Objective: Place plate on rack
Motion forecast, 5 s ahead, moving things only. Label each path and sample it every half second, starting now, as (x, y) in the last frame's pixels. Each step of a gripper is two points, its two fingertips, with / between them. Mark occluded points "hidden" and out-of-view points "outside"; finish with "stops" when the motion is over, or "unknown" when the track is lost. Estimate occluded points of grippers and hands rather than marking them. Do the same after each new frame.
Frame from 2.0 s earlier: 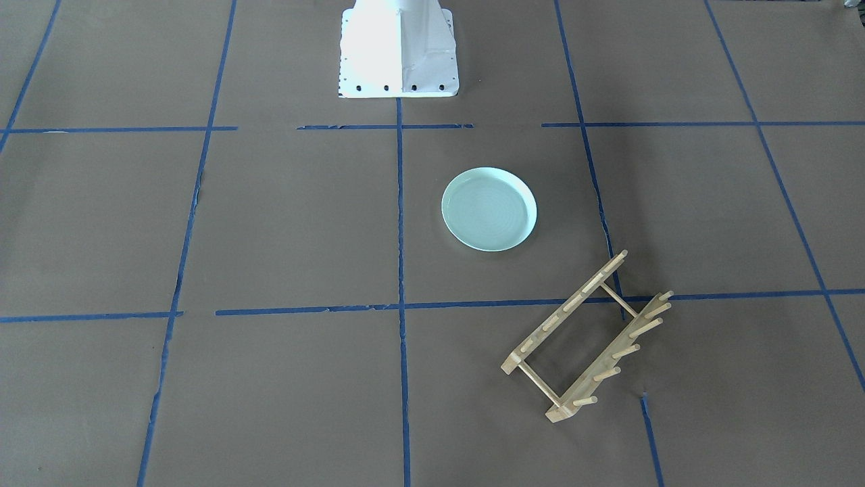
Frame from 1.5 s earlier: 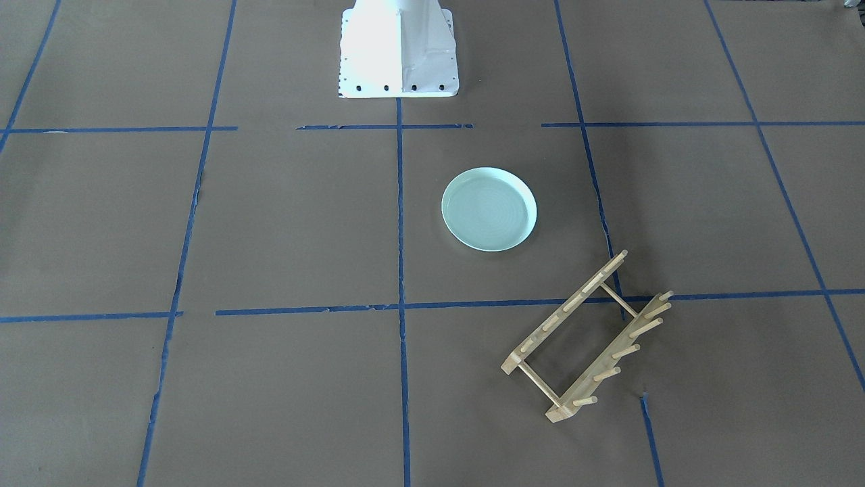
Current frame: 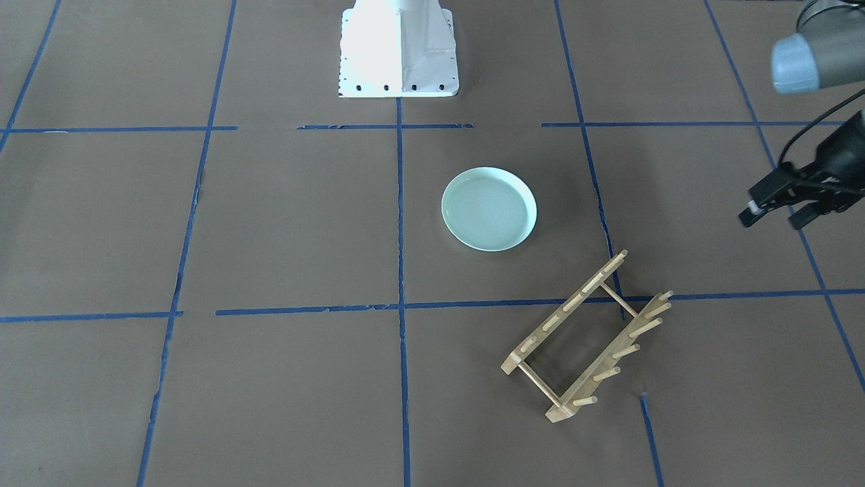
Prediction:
light green plate: (489, 210) (489, 210) (489, 210) (489, 210) (489, 210) (489, 210) (488, 209) (485, 209) (507, 223) (540, 244) (568, 267)
robot's left gripper: (712, 242)/(665, 244) (570, 244)/(519, 257) (488, 240)/(442, 258) (465, 228)/(431, 242) (460, 226)/(438, 236) (462, 227)/(446, 234) (458, 227)/(449, 231) (446, 223)/(445, 223) (442, 222)/(441, 223) (475, 222)/(474, 222) (587, 240)/(587, 239)

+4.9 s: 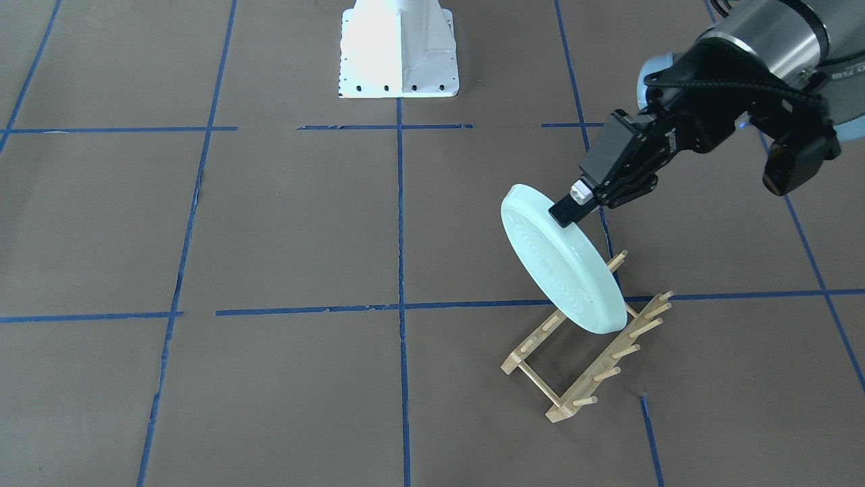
light green plate: (564, 258) (579, 288) (594, 319) (608, 348) (599, 345) (589, 345) (579, 354) stops
robot's left gripper: (556, 222)/(555, 222) (642, 290)/(642, 289) (637, 320)/(637, 320) (615, 319)/(615, 319) (597, 313)/(597, 313) (601, 317)/(600, 315) (622, 317)/(614, 315) (671, 290)/(642, 297) (765, 248)/(713, 254) outside/(836, 202) outside

